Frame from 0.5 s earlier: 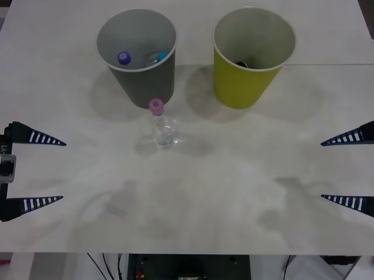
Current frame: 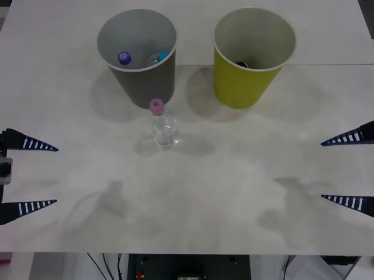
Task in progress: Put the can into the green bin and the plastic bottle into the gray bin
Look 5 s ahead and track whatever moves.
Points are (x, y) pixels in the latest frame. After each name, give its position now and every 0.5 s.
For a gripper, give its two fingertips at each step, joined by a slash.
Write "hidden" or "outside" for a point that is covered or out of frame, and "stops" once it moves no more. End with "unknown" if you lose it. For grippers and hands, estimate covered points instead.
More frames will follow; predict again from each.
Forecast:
clear plastic bottle with pink cap: (162, 125) (162, 125) (162, 125) (162, 125) (162, 125) (162, 125) (162, 125) (162, 125) (159, 124) (150, 123) (141, 121)
robot's left gripper: (53, 200)/(55, 154) (57, 186)/(51, 141) (76, 168)/(66, 130) (96, 158)/(83, 124) (122, 152)/(107, 121) (143, 145)/(127, 114) (162, 143)/(147, 113) (176, 139)/(160, 109) (176, 130)/(169, 116) (172, 123)/(169, 119) (156, 126)/(154, 122)

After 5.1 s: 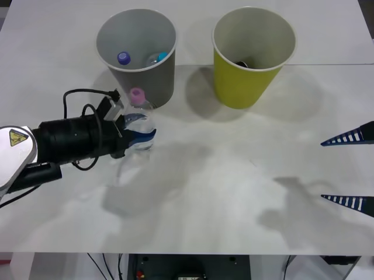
clear plastic bottle with pink cap: (140, 121) (118, 102) (97, 82) (83, 52) (87, 13) (104, 0) (125, 4) (138, 26) (144, 51) stops
robot's left gripper: (153, 126)/(150, 122) (126, 128)/(123, 124) (104, 113)/(100, 108) (95, 67)/(91, 62) (96, 14)/(91, 11) outside outside outside (107, 19)/outside (74, 51)/(50, 24) (52, 102)/(35, 64)

